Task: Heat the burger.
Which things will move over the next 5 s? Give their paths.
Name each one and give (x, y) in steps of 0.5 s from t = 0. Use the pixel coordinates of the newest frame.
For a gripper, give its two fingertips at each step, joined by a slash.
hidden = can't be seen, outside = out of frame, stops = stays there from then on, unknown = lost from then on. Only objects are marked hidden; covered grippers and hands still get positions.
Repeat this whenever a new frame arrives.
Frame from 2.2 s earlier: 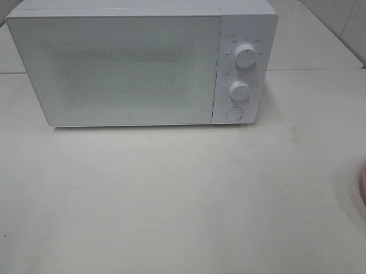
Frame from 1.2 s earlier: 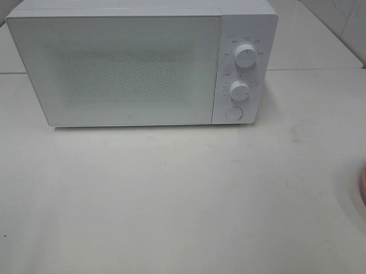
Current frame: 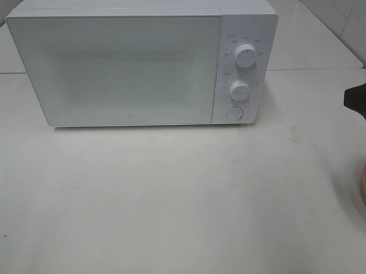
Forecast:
black robot gripper: outside outside outside (267, 110)/(270, 109) (266, 114)/(268, 112) (264, 119)/(266, 116) (263, 127)/(264, 124) (255, 140)/(256, 136) (246, 151)/(246, 148) (240, 135)/(241, 132) (233, 124)/(233, 120)

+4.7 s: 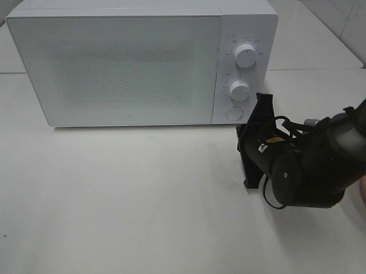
white microwave door: (121, 70) (121, 70) (121, 70) (121, 70) (116, 82) (92, 114) (71, 126) stops
black robot gripper: (238, 129)/(238, 126) (229, 120)/(230, 116) (232, 114)/(233, 111) (233, 114)/(233, 110) (231, 112)/(232, 108) (231, 112)/(232, 109) (233, 116)/(233, 112) (239, 128)/(239, 125) (241, 153)/(243, 150) (286, 185)/(289, 183) (313, 182)/(317, 182)

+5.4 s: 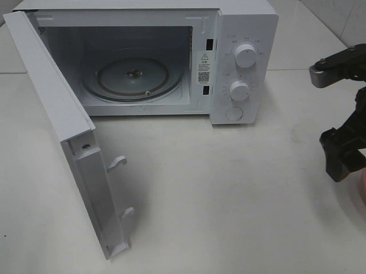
pink plate: (364, 185) (364, 185) (364, 185) (364, 185) (364, 185) (364, 185) hidden hidden hidden hidden (364, 160)
black robot gripper: (335, 180)/(339, 180) outside (364, 180)/(365, 176) (352, 194)/(365, 186) (348, 201)/(365, 192) (349, 206)/(365, 198) (364, 204)/(365, 198) (365, 199)/(365, 196) (365, 197)/(365, 194) (365, 195)/(365, 191) (365, 192)/(365, 188)

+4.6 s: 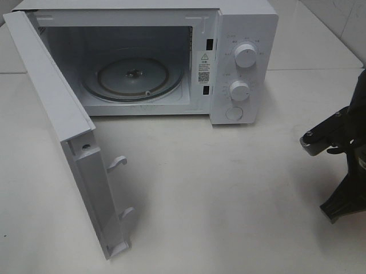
pink plate: hidden (364, 160) (351, 157) (324, 160) (281, 160) (241, 159) (212, 149) (205, 143) (200, 143) (186, 135) (169, 121)
burger: hidden hidden (357, 129) (331, 130) (276, 122) (229, 119) (196, 112) (185, 111) (180, 113) (168, 106) (155, 93)
black robot gripper: (365, 194)/(365, 190) (365, 192)/(365, 187) (354, 193)/(355, 188) (336, 203)/(337, 197) (304, 202)/(305, 196) (273, 197)/(275, 190) (248, 181)/(250, 175) (245, 168)/(247, 163) (246, 164)/(248, 159) (233, 153)/(235, 147) (213, 135)/(215, 129)

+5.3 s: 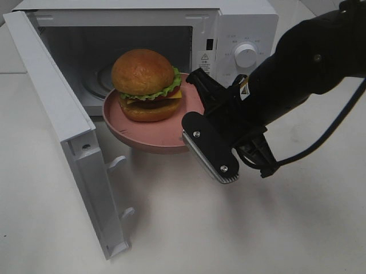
pink plate: (160, 112) (141, 108) (131, 98) (129, 90) (132, 84) (134, 81) stops
burger: (146, 85) (129, 82) (121, 73) (119, 66) (122, 62) (124, 59) stops
black robot gripper: (201, 124)/(203, 119) (179, 117)/(181, 112) (165, 105)/(166, 101) (160, 97)/(162, 92) (161, 92)/(163, 88) (158, 102)/(164, 81) (169, 117)/(174, 87) (184, 130)/(189, 93) (206, 142)/(211, 101) (232, 152)/(239, 110) (274, 155)/(292, 125)

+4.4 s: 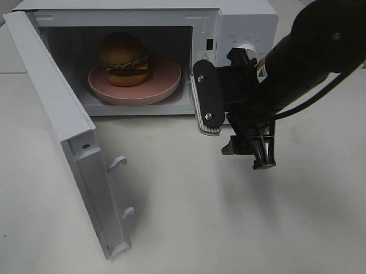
black robot gripper: (224, 151)/(229, 107) (266, 154)/(281, 122) (300, 157)/(323, 134) outside outside outside outside outside outside outside outside

